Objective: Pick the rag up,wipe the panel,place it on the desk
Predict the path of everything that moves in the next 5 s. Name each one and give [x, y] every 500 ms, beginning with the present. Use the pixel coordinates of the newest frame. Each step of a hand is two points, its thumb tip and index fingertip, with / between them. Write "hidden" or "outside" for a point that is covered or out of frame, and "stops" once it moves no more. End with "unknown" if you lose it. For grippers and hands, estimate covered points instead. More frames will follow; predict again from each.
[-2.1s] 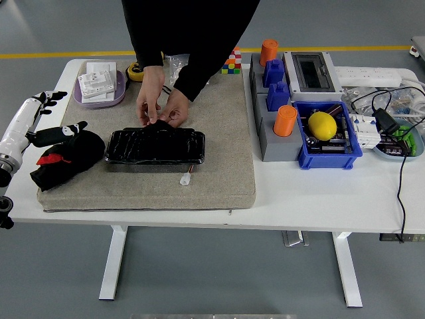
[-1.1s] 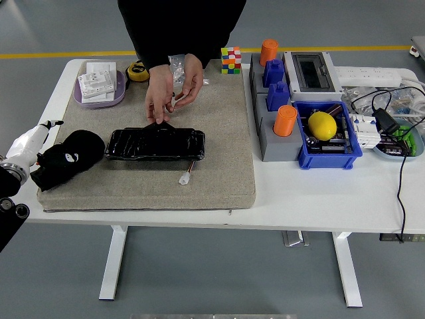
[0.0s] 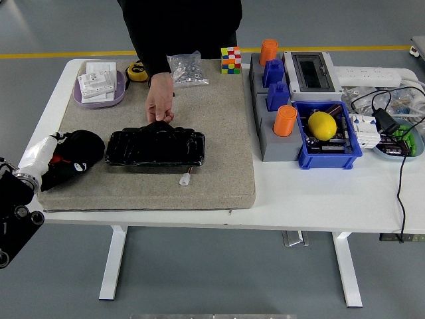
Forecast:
black rag with red tag: [68, 159] [68, 158] [68, 159] [67, 160] [64, 160] [64, 162] [68, 149] [86, 143] [104, 145] [128, 147] [152, 149]
white and black robot hand: [90, 165]/[72, 136] [89, 163]/[69, 136] [87, 160]/[67, 139] [84, 158]/[66, 141] [78, 158]/[63, 141] [79, 159]/[63, 143] [82, 146]/[65, 130] [100, 139]/[83, 123] [119, 142]/[103, 124] [144, 145]/[131, 125] [167, 149]/[157, 127]

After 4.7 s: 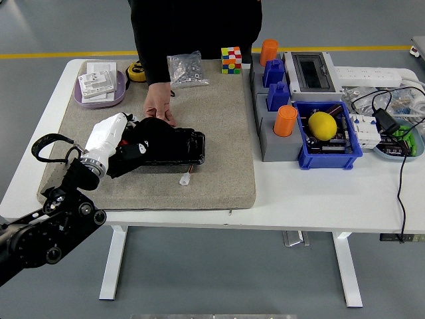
black rag with red tag: [137, 147] [161, 151] [176, 153] [179, 153] [161, 147] [141, 142] [122, 142] [105, 142] [110, 142] [135, 142] [168, 150]
white and black robot hand: [152, 146]/[141, 124] [177, 151]/[168, 128] [191, 155]/[184, 131] [194, 154]/[187, 131] [177, 147]/[167, 125] [155, 141]/[144, 120] [136, 140]/[123, 120] [120, 140]/[104, 120] [125, 140]/[110, 120] [150, 141]/[138, 120] [183, 151]/[175, 127]

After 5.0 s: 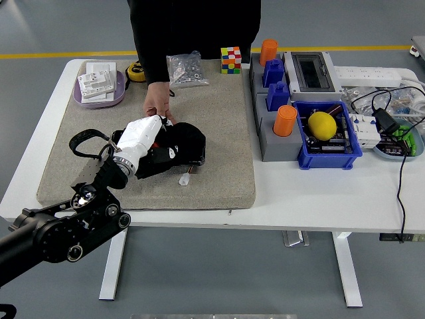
black rag with red tag: [168, 150] [182, 156] [176, 152] [155, 146] [141, 144] [120, 141] [104, 140] [125, 141] [152, 145] [174, 151] [179, 154]
white and black robot hand: [183, 151]/[175, 127] [197, 158]/[190, 134] [191, 154]/[184, 130] [171, 146]/[161, 123] [156, 143]/[145, 122] [133, 140]/[120, 119] [117, 138]/[102, 118] [138, 140]/[125, 119] [166, 146]/[156, 123] [189, 153]/[182, 128] [194, 157]/[187, 132]

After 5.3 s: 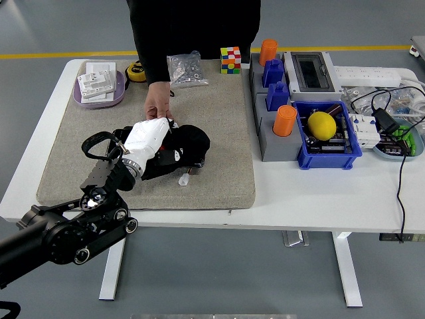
black rag with red tag: [173, 151] [151, 146] [133, 142] [109, 141] [91, 145] [76, 147] [71, 157] [67, 163] [64, 163] stops
white and black robot hand: [187, 154]/[181, 130] [165, 146]/[155, 124] [147, 142]/[135, 121] [122, 140]/[109, 120] [105, 144]/[90, 125] [89, 145]/[75, 126] [84, 155]/[70, 137] [80, 160]/[65, 143] [79, 159]/[60, 139] [82, 147]/[58, 124] [86, 124]/[59, 108]

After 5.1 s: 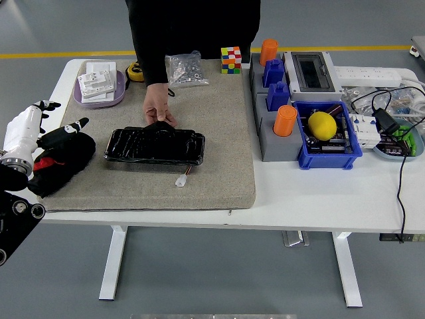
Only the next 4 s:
white and black robot hand: [87, 120]/[60, 105] [84, 99]/[57, 84] [76, 75]/[64, 64] [54, 71]/[64, 73] [50, 72]/[60, 75] [49, 72]/[57, 74] stops

